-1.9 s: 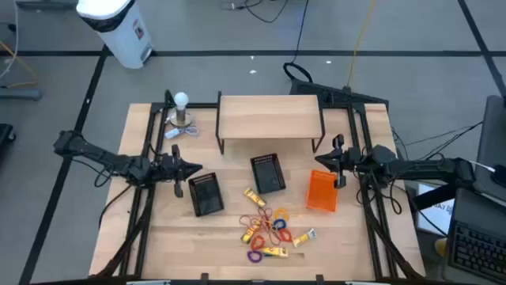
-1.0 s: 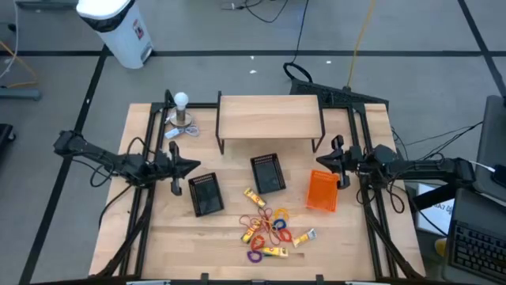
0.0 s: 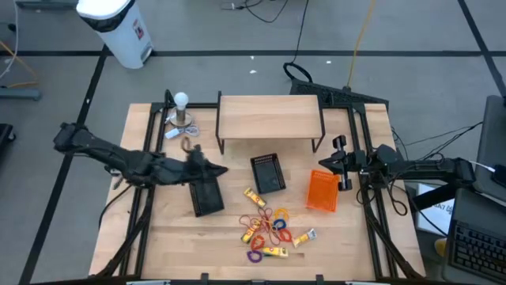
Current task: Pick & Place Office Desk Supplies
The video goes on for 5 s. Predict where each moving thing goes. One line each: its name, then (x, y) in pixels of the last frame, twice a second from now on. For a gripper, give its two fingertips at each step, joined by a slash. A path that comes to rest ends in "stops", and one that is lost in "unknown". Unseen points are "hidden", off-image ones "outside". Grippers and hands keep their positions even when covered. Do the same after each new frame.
yellow rubber band: (262, 222) (262, 222) (262, 222) (262, 222) (262, 222) (262, 222) (263, 221) (262, 219) (258, 216) (255, 215) (253, 214)
red rubber band: (262, 218) (262, 218) (262, 218) (262, 218) (262, 218) (262, 218) (262, 218) (260, 217) (256, 216) (253, 215) (251, 214)
robot's left gripper: (229, 170)/(229, 170) (264, 198)/(264, 200) (263, 211)/(269, 222) (256, 213)/(263, 224) (256, 215)/(262, 225) (258, 216)/(261, 222) (263, 220)/(263, 220) (262, 213)/(262, 213) (260, 215)/(260, 215) (245, 198)/(245, 198) (254, 215)/(254, 215)

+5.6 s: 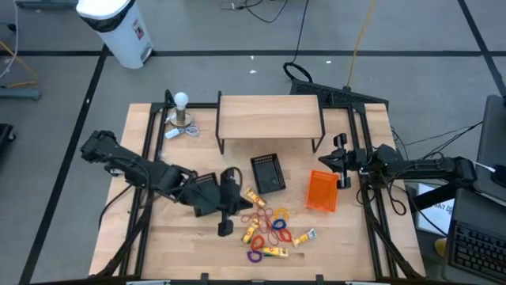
yellow rubber band: (250, 214) (248, 211) (222, 184) (197, 158) (188, 155) (196, 168) (198, 178) (199, 172) (203, 171) (205, 185) (206, 196)
robot's left gripper: (253, 203)/(253, 203) (253, 201)/(253, 201) (227, 172)/(227, 172) (197, 141)/(197, 141) (186, 143)/(186, 143) (194, 156)/(194, 156) (195, 161)/(195, 161) (191, 154)/(191, 154) (203, 158)/(203, 158) (207, 180)/(207, 180) (207, 187)/(207, 187)

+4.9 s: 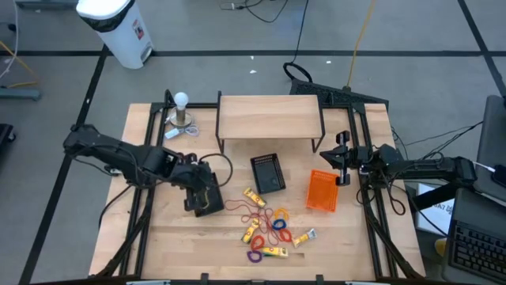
robot's left gripper: (206, 187)/(206, 187) (209, 190)/(209, 190) (208, 195)/(208, 196) (206, 194)/(207, 201) (208, 178)/(207, 188) (204, 151)/(204, 152) (206, 149)/(206, 150) (208, 153)/(208, 153) (208, 159)/(208, 159) (208, 157)/(208, 157) (207, 153)/(207, 153)
robot's right gripper: (318, 156)/(318, 155) (318, 156)/(318, 155) (318, 156)/(318, 155) (318, 156)/(318, 155) (318, 156)/(318, 155) (318, 156)/(318, 156) (316, 157)/(317, 157) (317, 157)/(317, 156) (317, 157)/(317, 157) (311, 160)/(311, 159) (309, 178)/(309, 177)

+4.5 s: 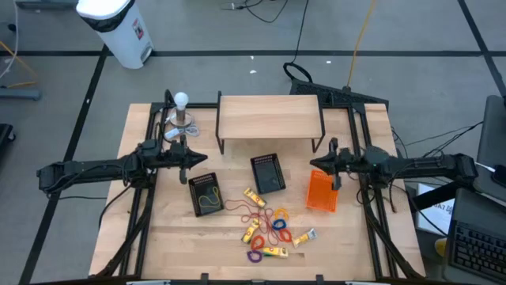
red spiral hair tie: (285, 235) (285, 235) (285, 235) (285, 235) (285, 235) (285, 235) (285, 235) (285, 236) (284, 236) (287, 234) (299, 213)
red rubber band: (272, 222) (272, 222) (272, 222) (272, 222) (272, 222) (272, 222) (272, 222) (272, 222) (272, 222) (274, 223) (285, 220)
robot's right gripper: (311, 160)/(311, 159) (309, 178)/(309, 177) (306, 212)/(302, 202) (295, 212)/(292, 202) (284, 221)/(280, 212) (280, 222)/(278, 212) (284, 236)/(283, 230) (285, 237)/(285, 230) (283, 237)/(283, 234) (284, 231)/(284, 231) (297, 210)/(297, 210)

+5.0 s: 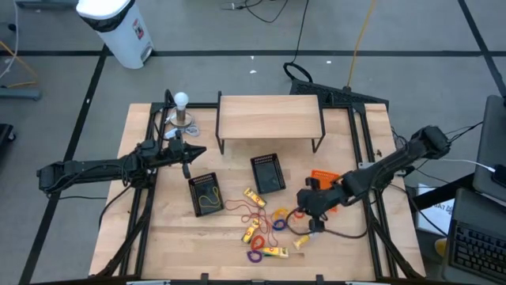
red spiral hair tie: (299, 213) (294, 209) (304, 186) (312, 167) (313, 165) (314, 165) (311, 162) (291, 162) (271, 169) (269, 172) (267, 175)
red rubber band: (285, 220) (287, 219) (291, 221) stops
robot's right gripper: (297, 210)/(297, 210) (292, 205)/(292, 205) (307, 164)/(307, 163) (314, 162)/(314, 161) (318, 158)/(317, 158) (315, 160)/(315, 160) (317, 155)/(317, 155) (293, 148)/(293, 148) (270, 165)/(270, 165) (268, 173)/(268, 173) (268, 175)/(268, 173)

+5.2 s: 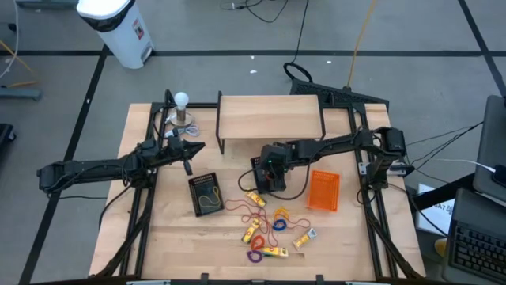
robot's left gripper: (205, 143)/(205, 144) (205, 143)/(205, 144) (205, 144)/(205, 145) (205, 143)/(205, 144) (205, 144)/(205, 145) (205, 145)/(205, 146) (205, 146)/(205, 147) (206, 142)/(206, 143) (215, 139)/(215, 139) (242, 163)/(242, 164) (247, 199)/(248, 200)
robot's right gripper: (267, 174)/(268, 168) (272, 151)/(272, 147) (318, 148)/(318, 148) (320, 153)/(320, 153) stops

